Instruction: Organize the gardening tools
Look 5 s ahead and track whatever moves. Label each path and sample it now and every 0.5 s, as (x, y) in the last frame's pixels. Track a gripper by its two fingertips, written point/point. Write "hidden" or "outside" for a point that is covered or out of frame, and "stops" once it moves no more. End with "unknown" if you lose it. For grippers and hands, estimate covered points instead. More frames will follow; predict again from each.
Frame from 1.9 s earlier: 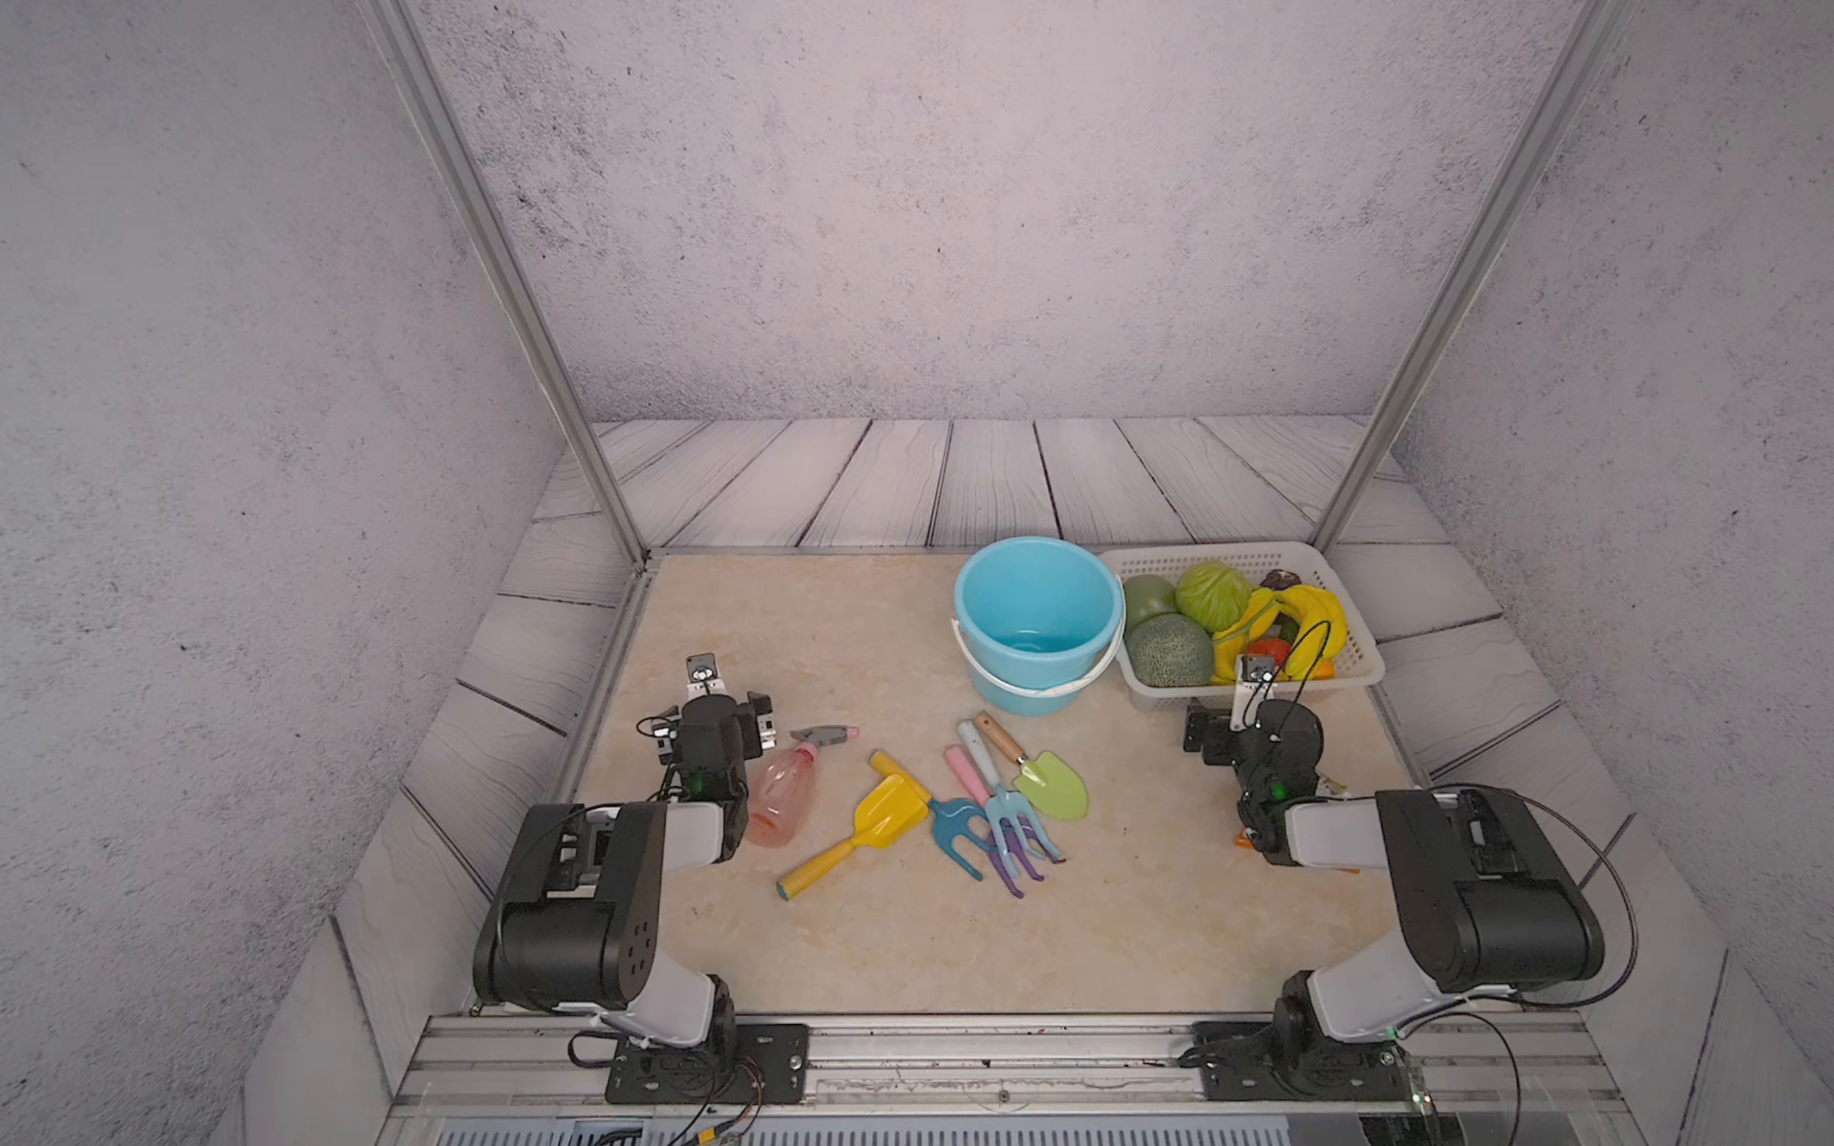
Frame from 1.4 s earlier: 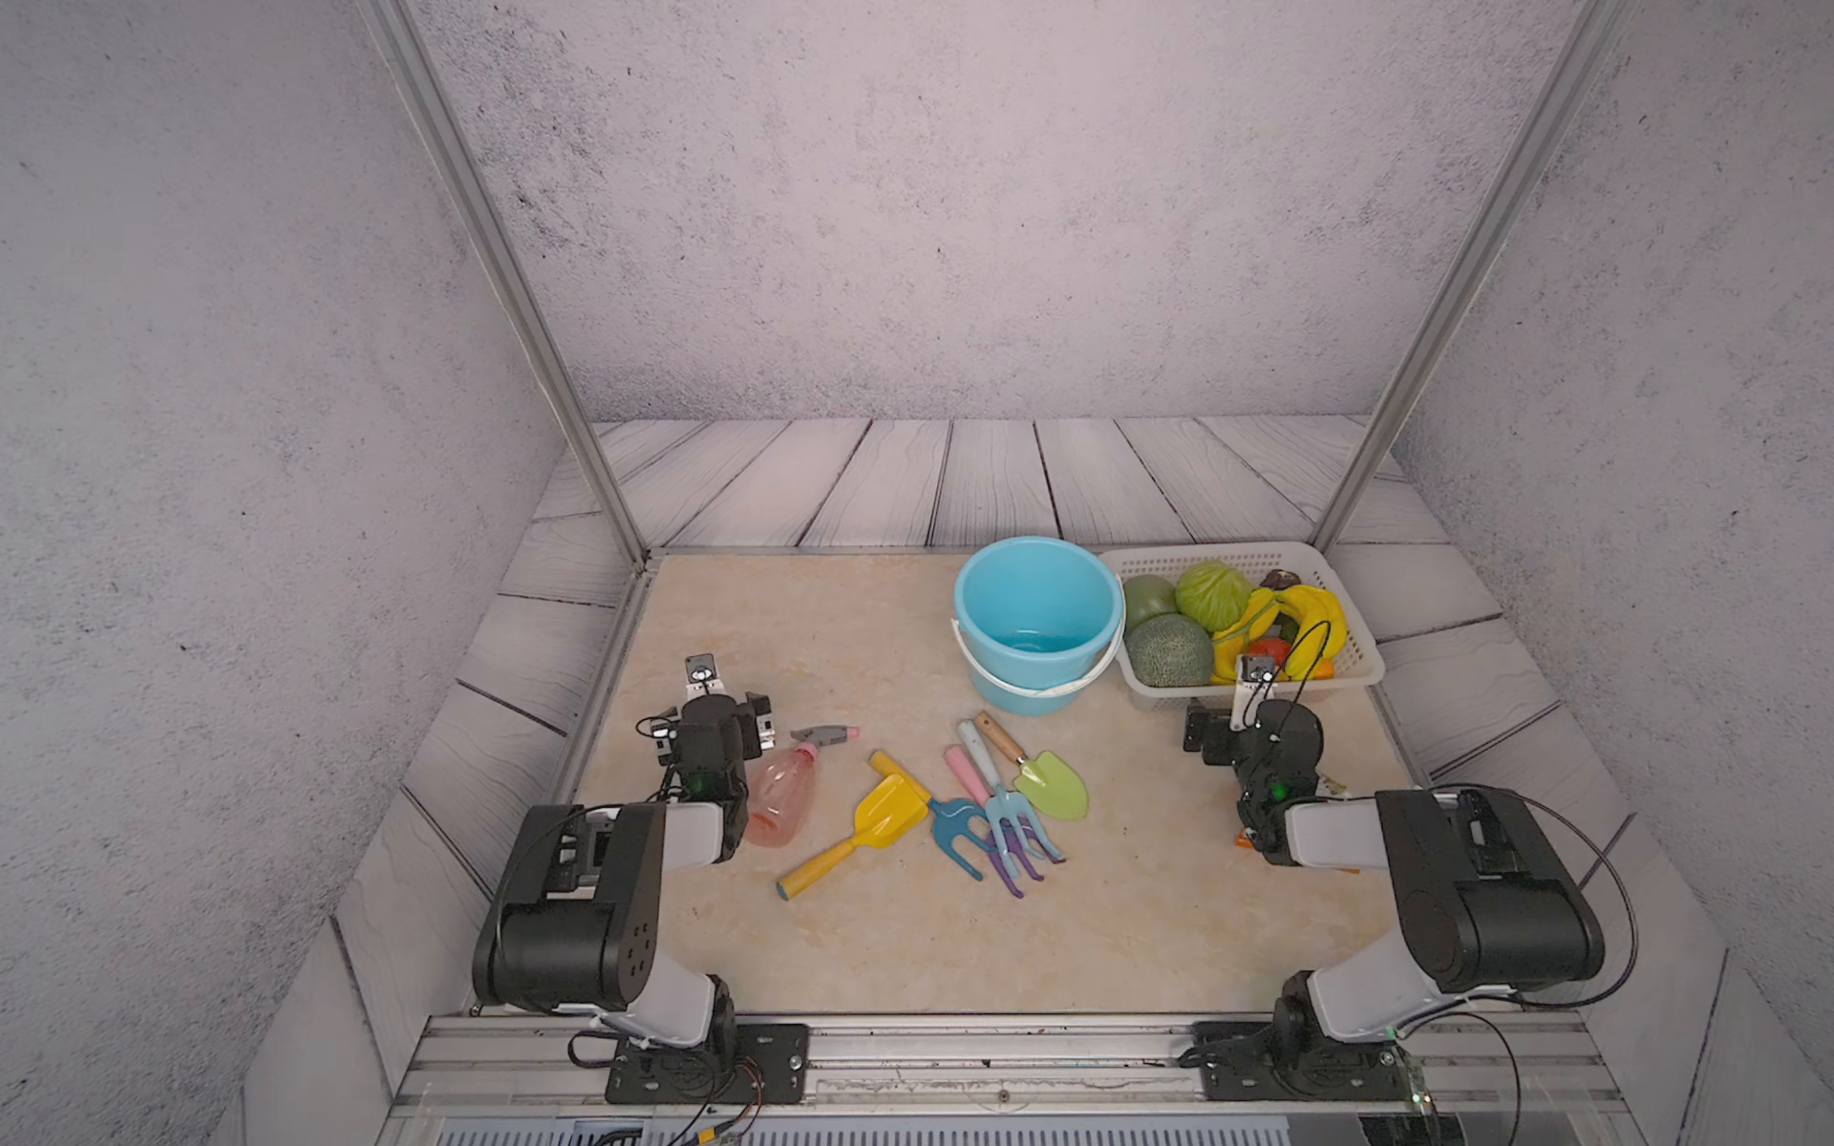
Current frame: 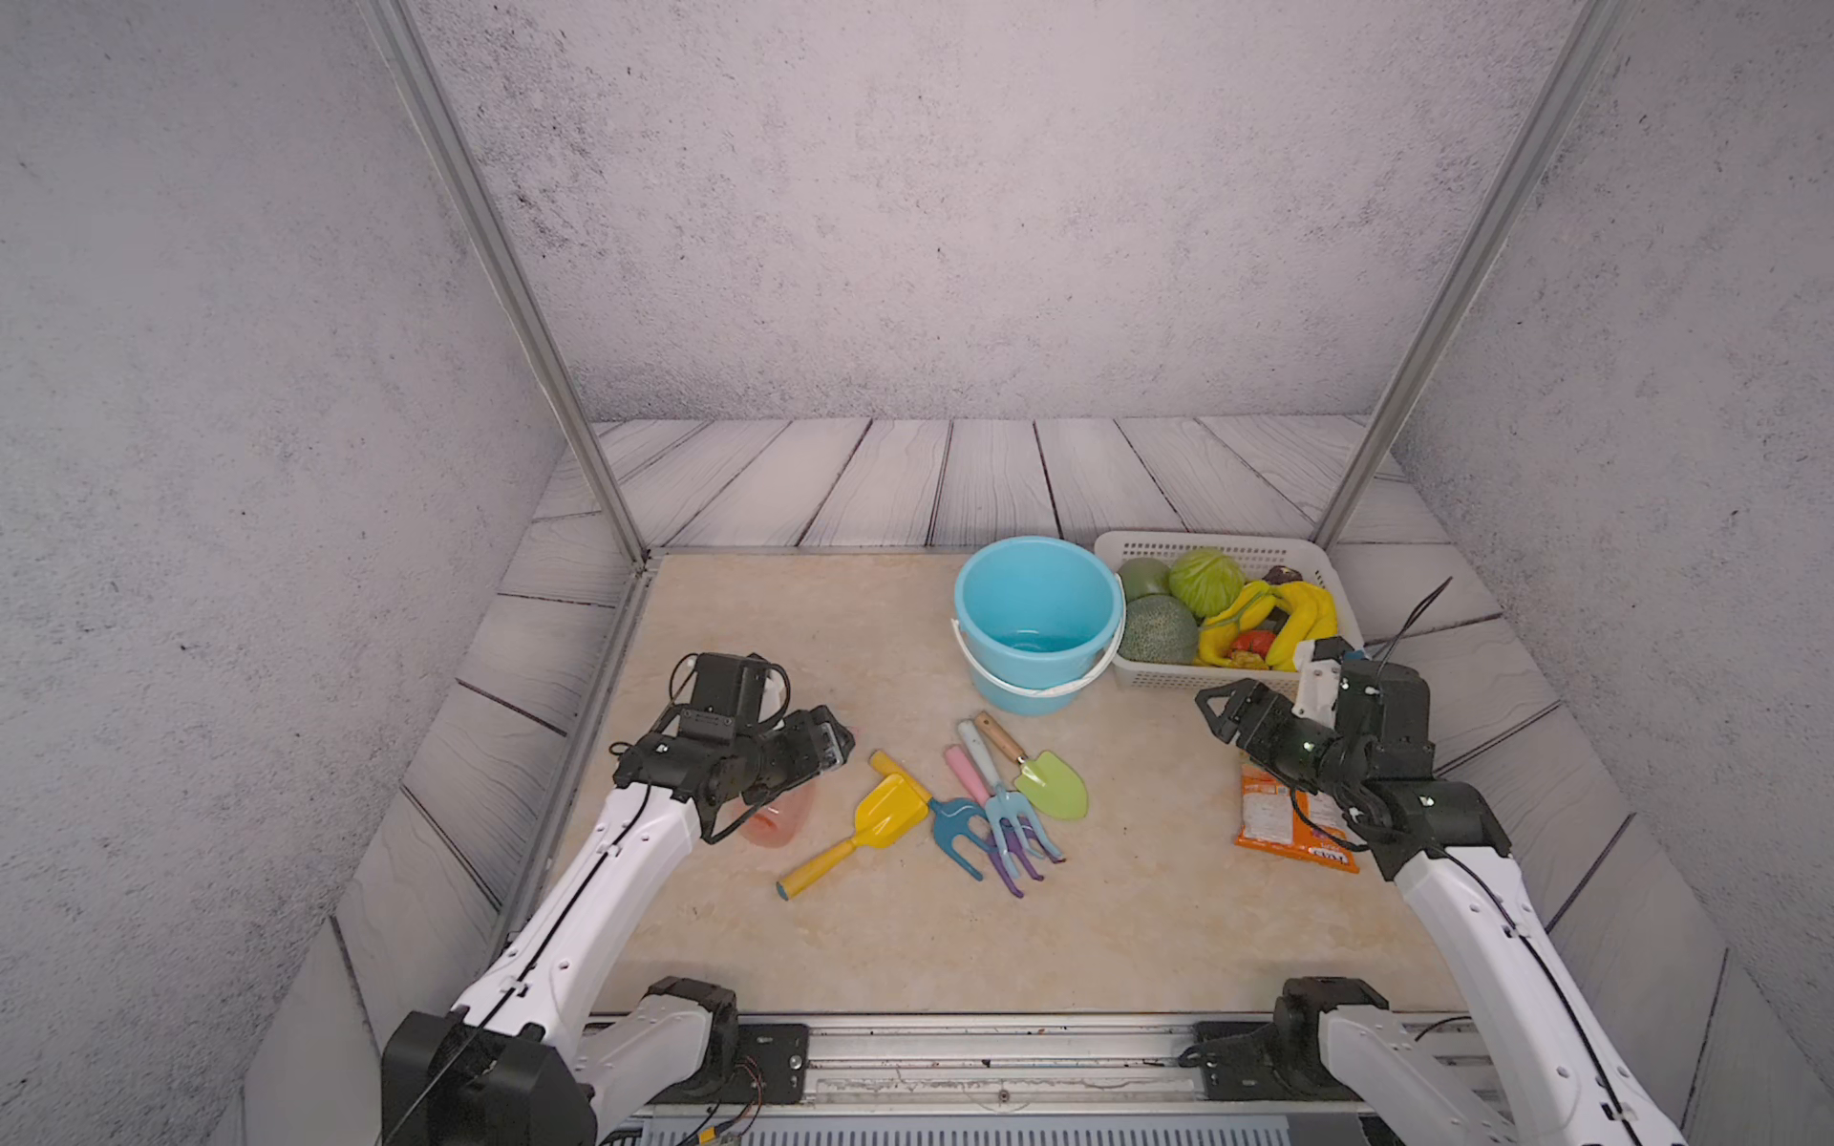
yellow plastic scoop: (863, 828) (863, 828) (863, 828) (863, 832) (854, 839) (864, 817) (906, 777) (959, 741) (991, 716) (997, 688) (1069, 539)
robot's left gripper: (803, 765)/(851, 740) (800, 855)/(859, 836) (793, 858)/(856, 845) (825, 869)/(862, 864) (829, 889)/(853, 888) (835, 893)/(855, 893) (908, 807)/(926, 810) (953, 797)/(971, 803) (969, 792)/(987, 799) (926, 772)/(974, 786) (866, 797)/(923, 804)
robot's right gripper: (1199, 696)/(1241, 728) (1157, 765)/(1202, 790) (1102, 807)/(1153, 816) (1092, 812)/(1141, 819) (1083, 820)/(1133, 825) (1077, 818)/(1126, 823) (1032, 770)/(1070, 775) (975, 744)/(1005, 750) (974, 739)/(981, 741) (984, 698)/(993, 698) (1056, 549)/(1068, 550)

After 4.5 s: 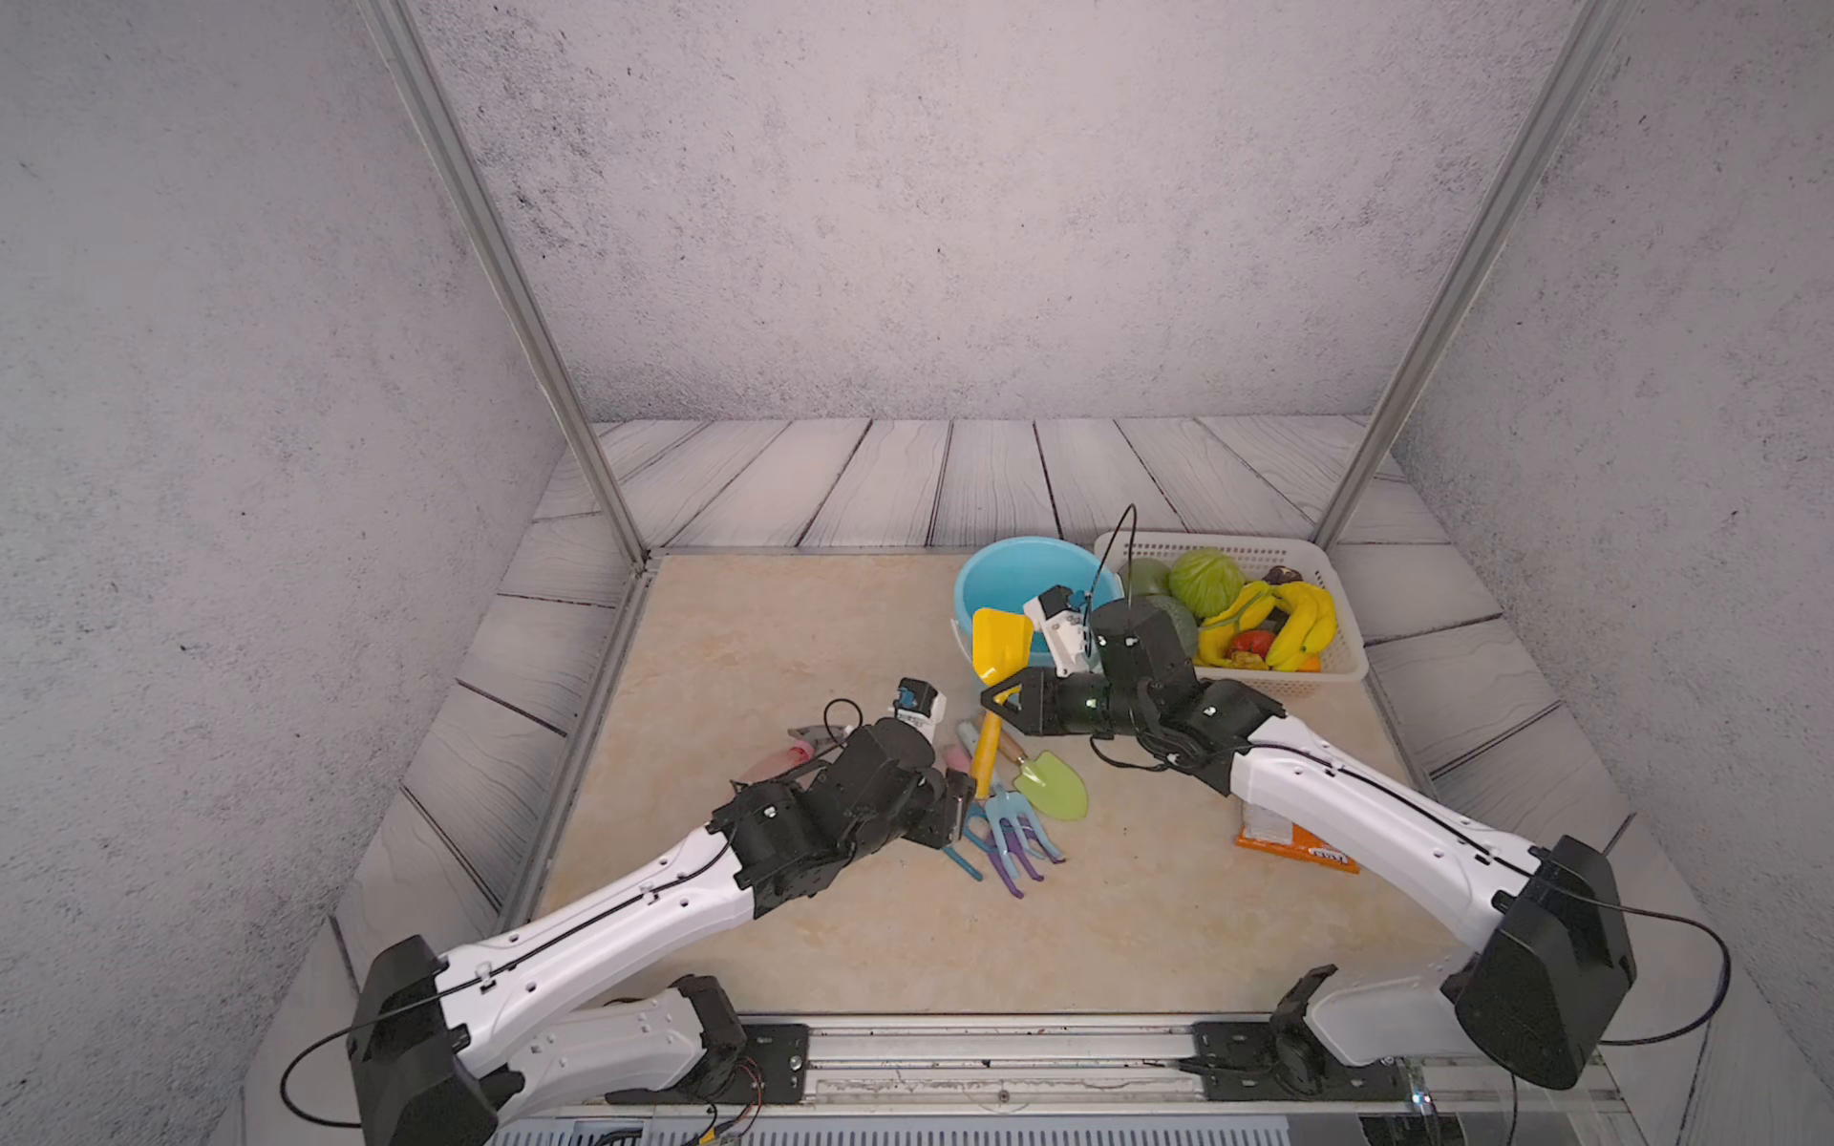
yellow plastic scoop: (997, 688) (1069, 539) (1052, 567) (1042, 602) stops
teal fork with yellow handle: (940, 817) (940, 817) (940, 817) (940, 817) (940, 817) (940, 817) (938, 826) (942, 853) (945, 867) (949, 876) (951, 885)
robot's left gripper: (926, 772)/(974, 786) (866, 797)/(923, 804) (859, 812)/(916, 818) (868, 818)/(925, 826) (884, 787)/(942, 797) (917, 744)/(969, 749) (909, 772)/(956, 773) (880, 823)/(927, 821) (865, 862)/(917, 864) (874, 874)/(923, 887) (888, 885)/(931, 906)
robot's right gripper: (984, 698)/(993, 698) (1056, 549)/(1068, 550) (1041, 580)/(1053, 581) (1036, 579)/(1068, 581) (1087, 647)/(1122, 651) (1105, 751)/(1140, 756) (1111, 757)/(1146, 762) (1112, 761)/(1146, 766) (1108, 772)/(1141, 778) stops

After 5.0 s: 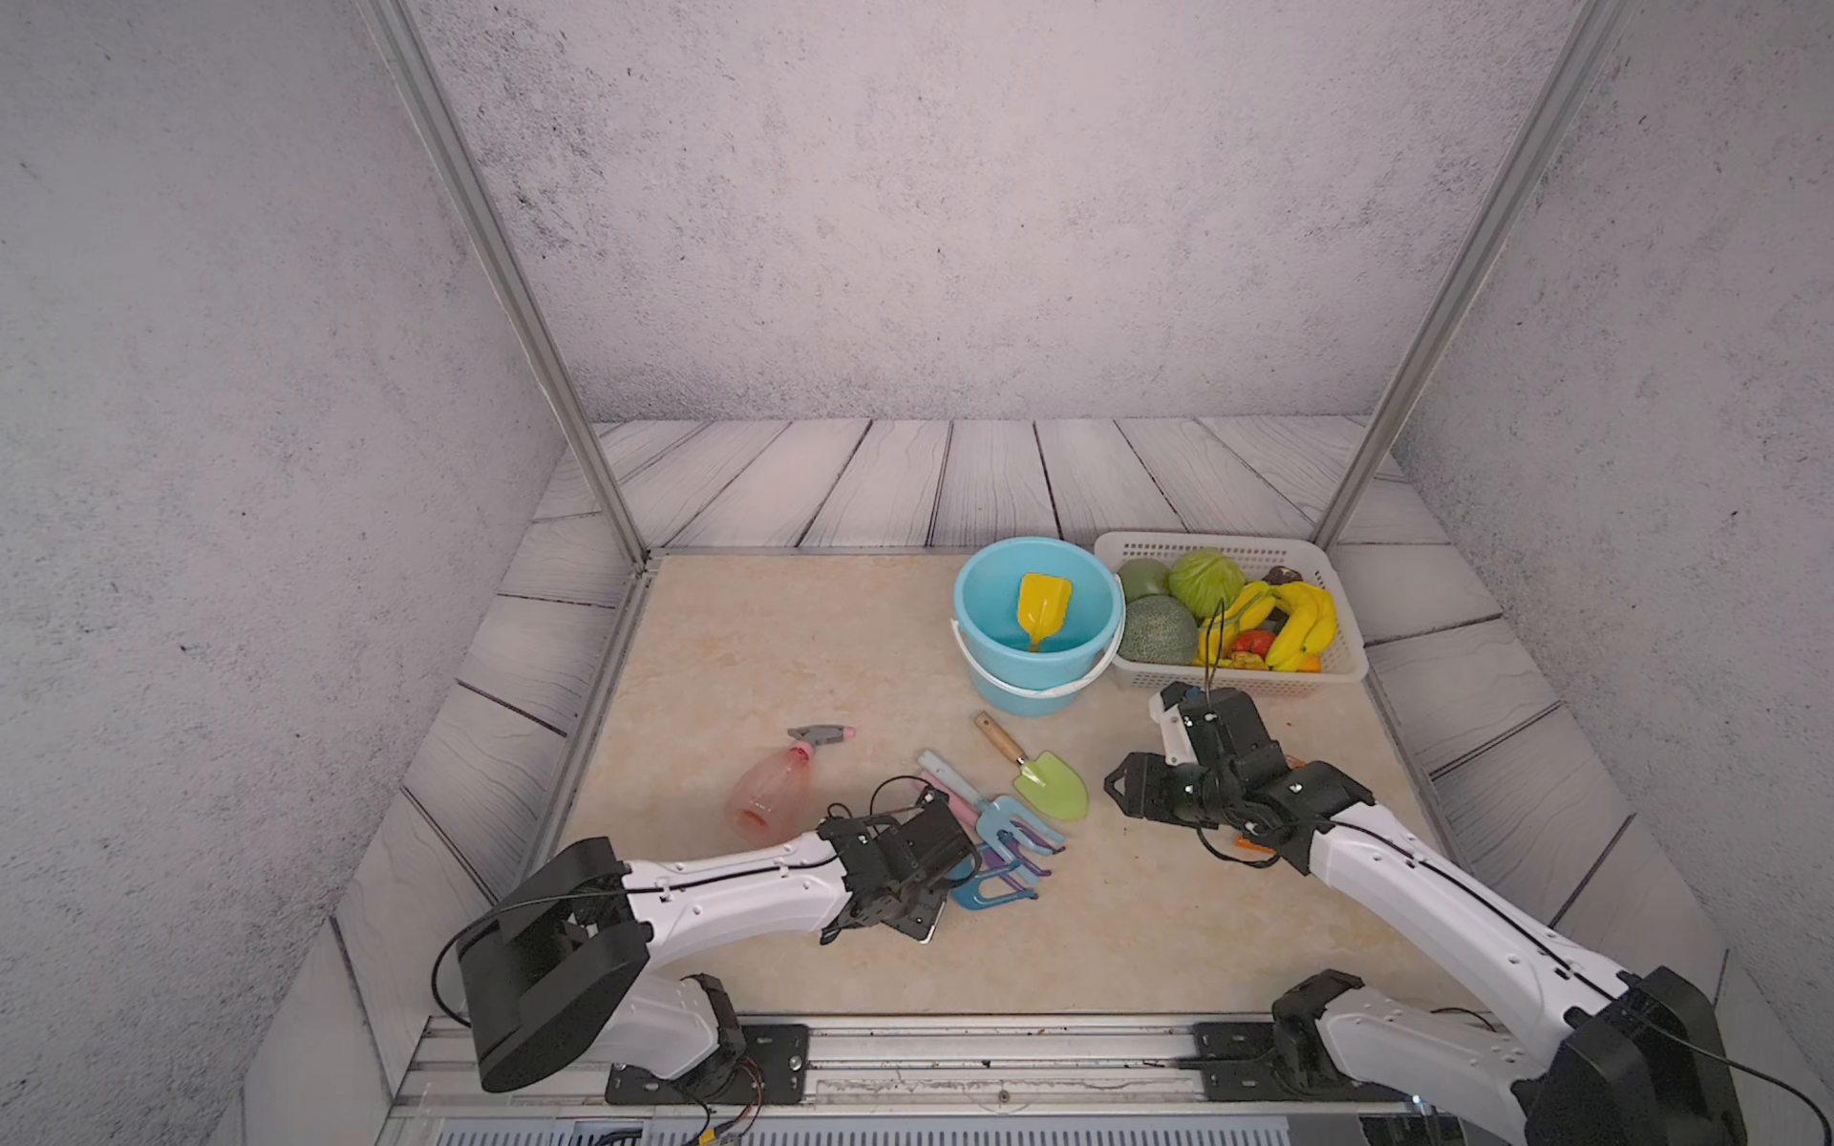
light blue fork with white handle: (997, 808) (988, 803) (986, 802) (986, 802) (986, 802) (986, 802) (986, 800) (982, 799) (988, 783) (987, 771) (991, 764)
robot's left gripper: (888, 885)/(931, 906) (902, 896)/(930, 914) (896, 883)/(937, 909) (903, 808)/(958, 830) (861, 833)/(917, 841) (831, 850)/(889, 850) (827, 856)/(884, 855) (829, 857)/(885, 855) (831, 853)/(887, 852) (833, 848)/(889, 849) (850, 849)/(905, 852)
robot's right gripper: (1106, 784)/(1138, 791) (1104, 787)/(1137, 793) (1058, 799)/(1087, 804) (1041, 780)/(1070, 783) (998, 786)/(1024, 781) (955, 780)/(978, 772) (944, 785)/(966, 776) (953, 785)/(966, 779) (960, 772)/(972, 765) (956, 765)/(969, 757) (963, 745)/(976, 737)

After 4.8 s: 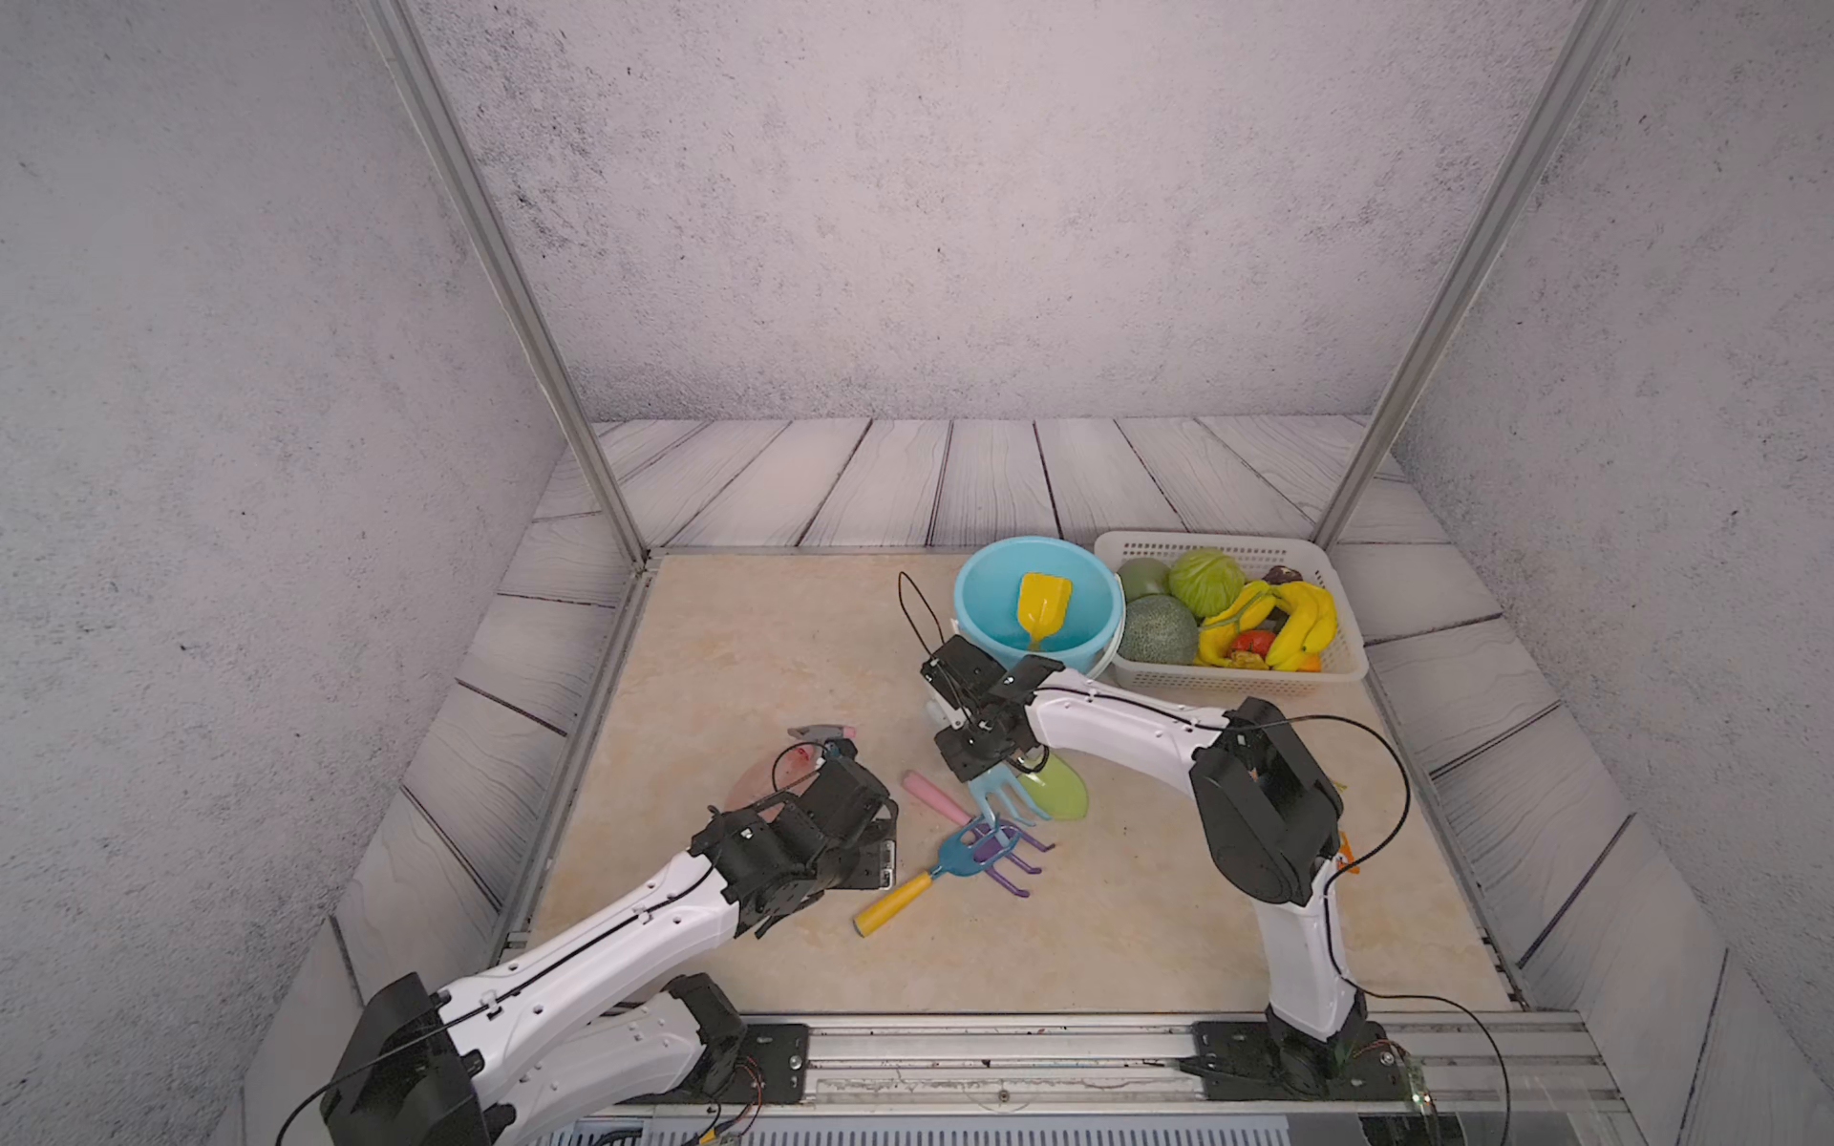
teal fork with yellow handle: (937, 874) (917, 908) stops
light blue fork with white handle: (989, 765) (994, 762) (1006, 768) (1012, 785) (1009, 794) (995, 784) (961, 735) (936, 670) (930, 641) (932, 633) (919, 623)
robot's left gripper: (837, 848)/(893, 848) (854, 854)/(908, 857) (845, 793)/(903, 789) (892, 745)/(943, 736) (939, 743)/(959, 737) (941, 742)/(954, 738) (897, 710)/(912, 705) (847, 655)/(862, 651) (842, 634)/(858, 631) (849, 627)/(867, 625) (858, 635)/(876, 635)
robot's right gripper: (959, 758)/(972, 750) (966, 741)/(979, 733) (972, 738)/(985, 728) (981, 779)/(990, 765) (973, 788)/(980, 770) (972, 785)/(985, 758) (962, 749)/(1001, 718) (929, 654)/(947, 672) (903, 619)/(906, 651) stops

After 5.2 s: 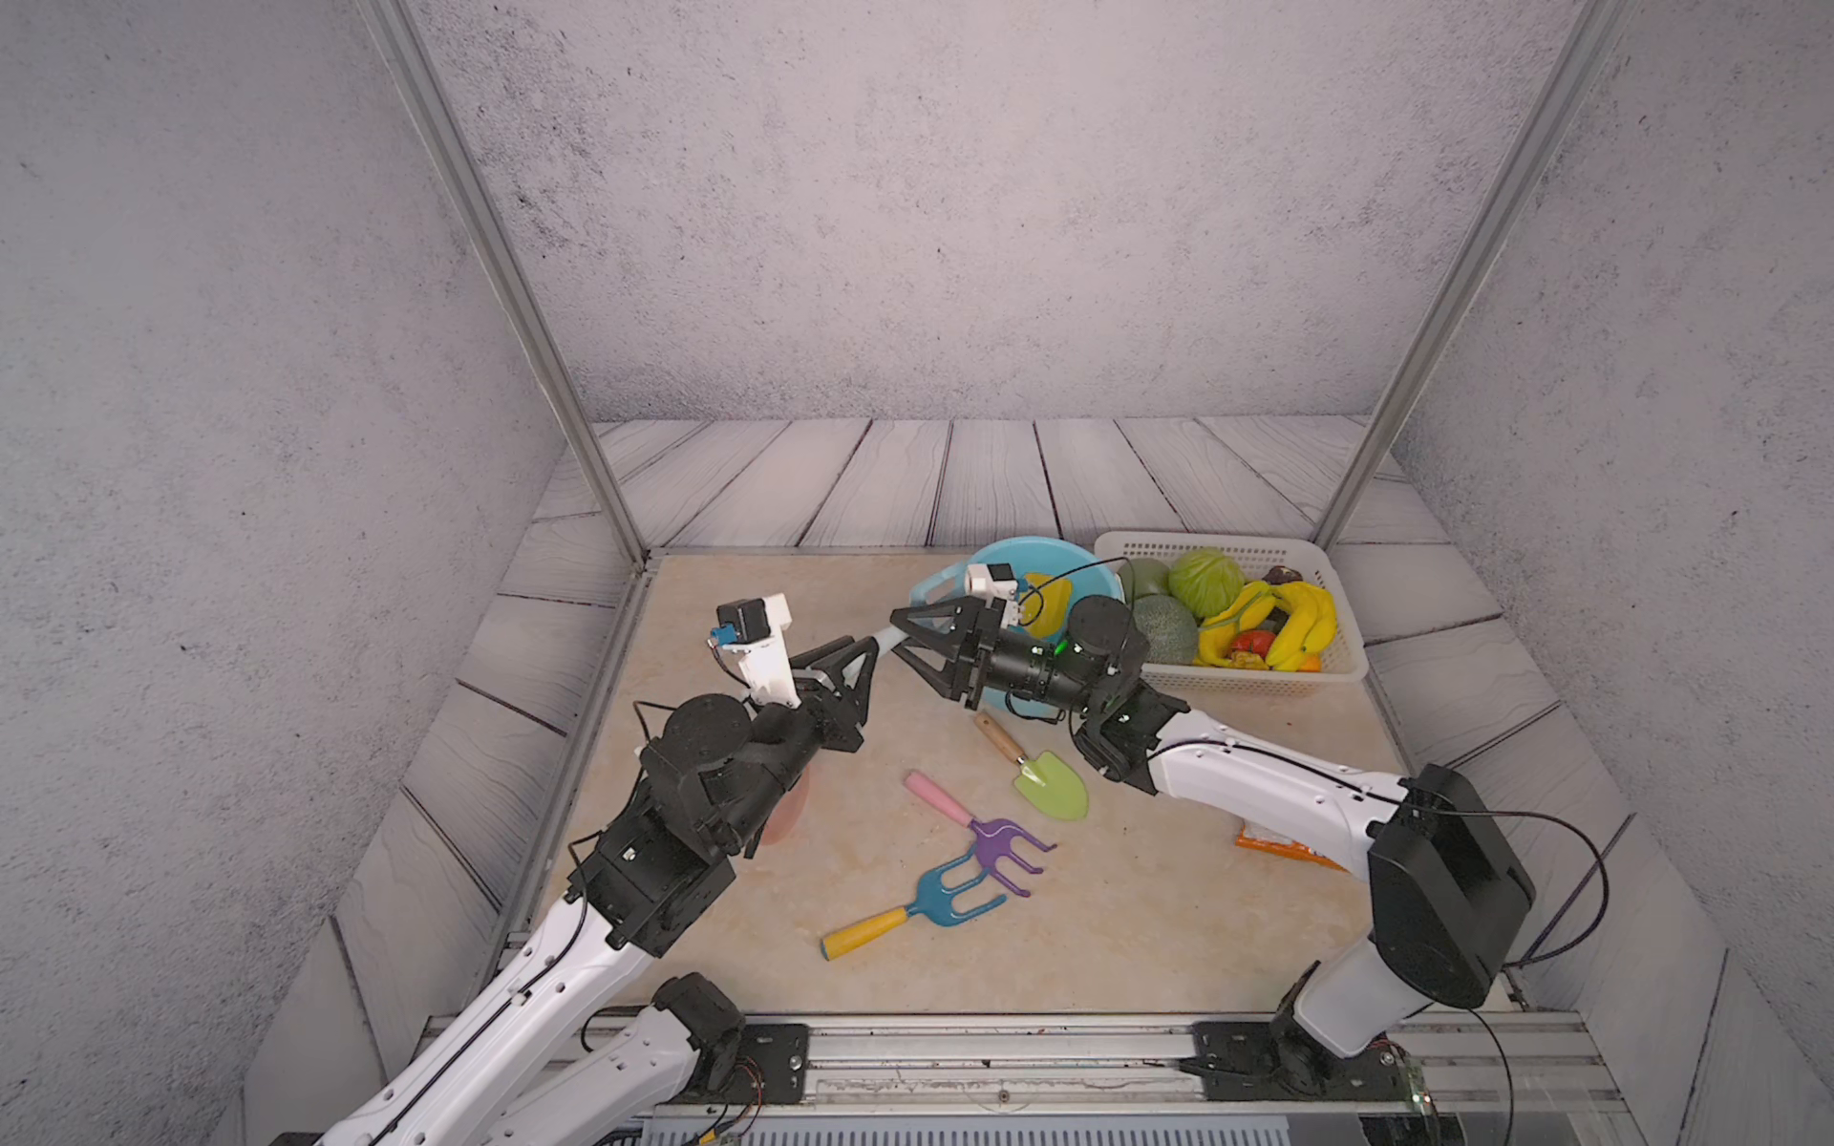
light blue fork with white handle: (908, 619) (906, 613) (946, 610) (1000, 584) (1055, 556) (1032, 579) (1032, 601) stops
robot's left gripper: (856, 642)/(875, 643) (862, 650)/(879, 651) (852, 675)/(903, 678) (826, 728)/(886, 727) (830, 770)/(892, 767) (837, 790)/(898, 785) (842, 799)/(904, 795) (849, 834)/(904, 833) (843, 901)/(901, 906) (850, 927)/(892, 937) (854, 938)/(888, 952)
robot's right gripper: (894, 612)/(891, 639) (892, 614)/(890, 628) (928, 613)/(930, 624) (1051, 552)/(1061, 559) (1044, 571)/(1059, 572) (1026, 594)/(1040, 594) (1019, 587)/(1054, 588) (1075, 626)/(1114, 628) (1107, 731)/(1145, 735) (1096, 746)/(1131, 750) (1090, 745)/(1125, 750)

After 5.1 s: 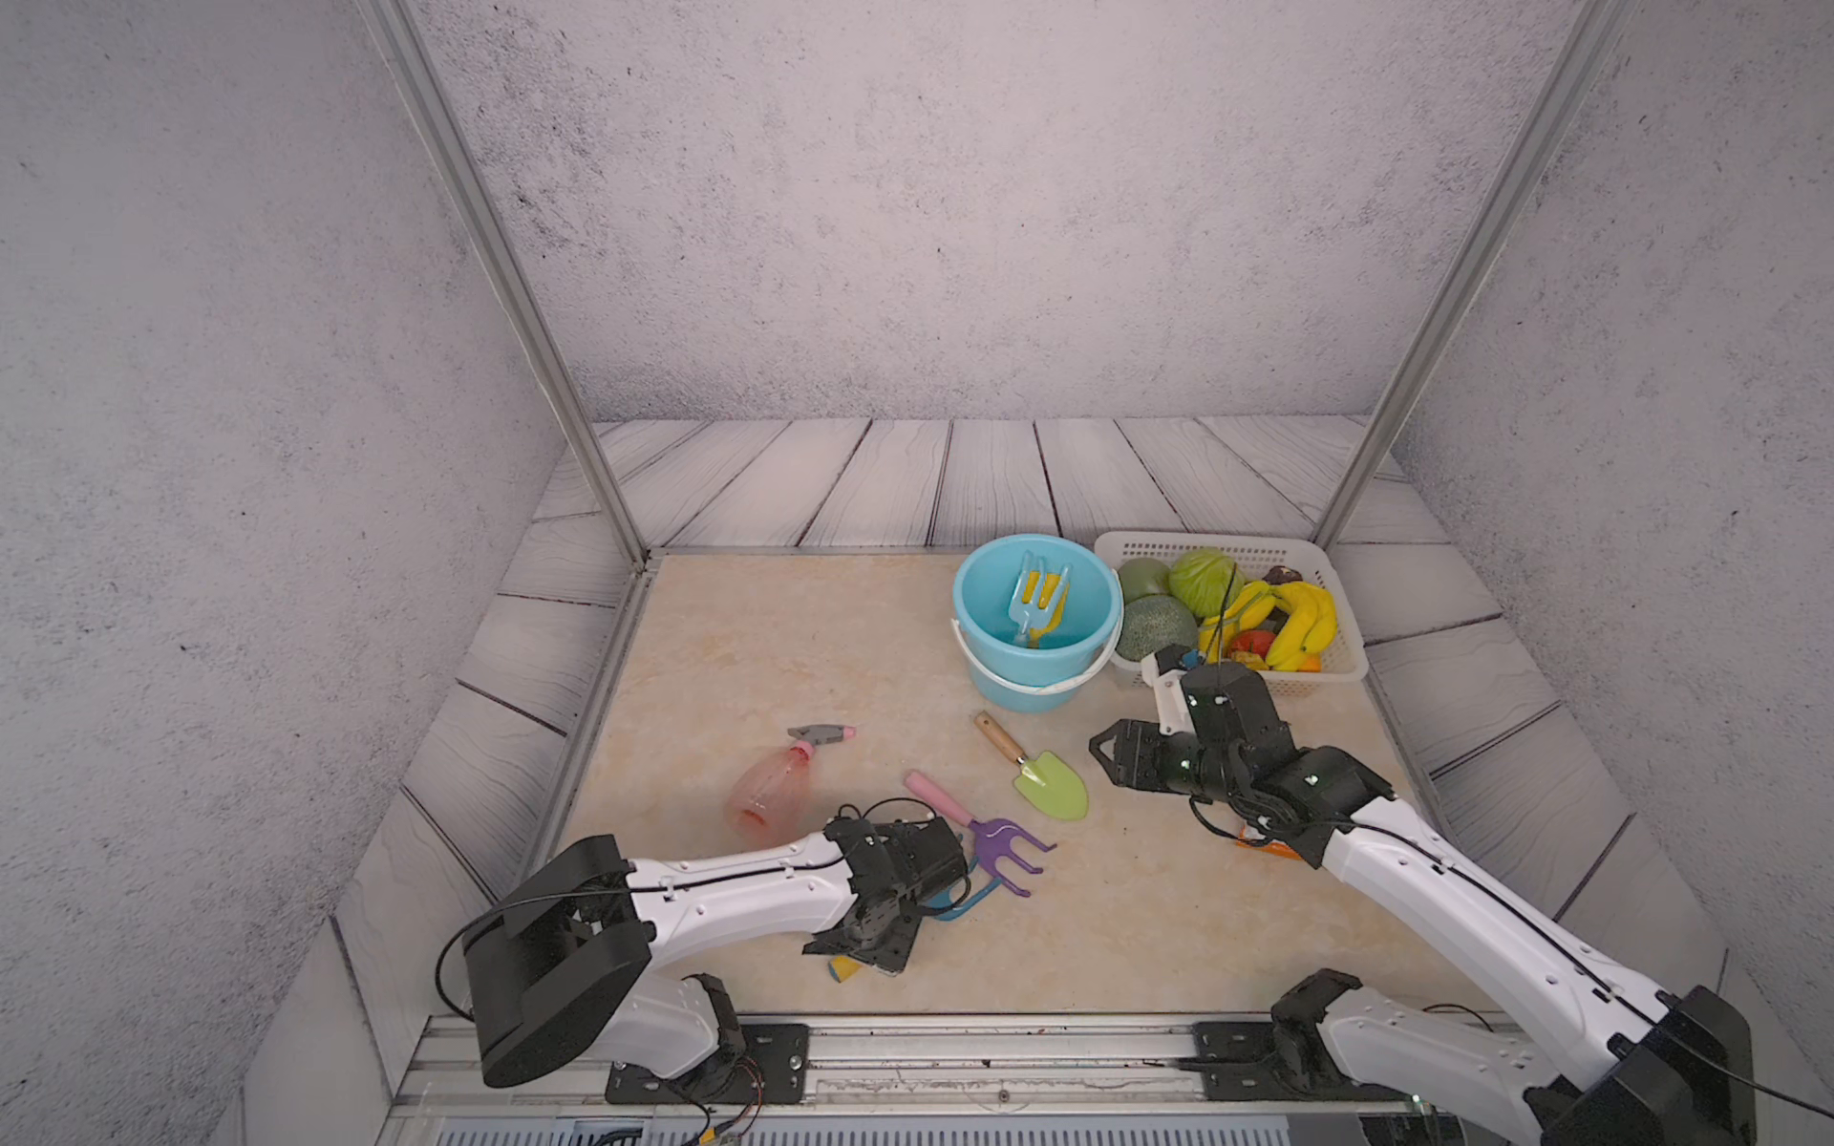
teal fork with yellow handle: (908, 914) (899, 906) (946, 802) (1012, 721) (1020, 708) (1024, 678) (1049, 592) (1043, 551) (1023, 575) (1029, 599) (1029, 599)
robot's left gripper: (855, 940)/(888, 954) (863, 944)/(881, 952) (925, 828)/(944, 835) (983, 772)/(1002, 781) (993, 769)/(1011, 778) (948, 748)/(1000, 768) (846, 783)/(908, 792) (829, 802)/(892, 808) (839, 807)/(901, 811) (853, 801)/(915, 803) (896, 779)/(960, 788)
robot's right gripper: (1090, 745)/(1125, 750) (1090, 745)/(1124, 750) (1061, 750)/(1093, 757) (1011, 727)/(1032, 731) (996, 709)/(1002, 711) (1004, 687)/(1009, 688) (1040, 568)/(1048, 569) (1025, 544)/(1034, 545) (1012, 567)/(1020, 568) (1012, 579)/(1043, 583) (1082, 621)/(1122, 625)

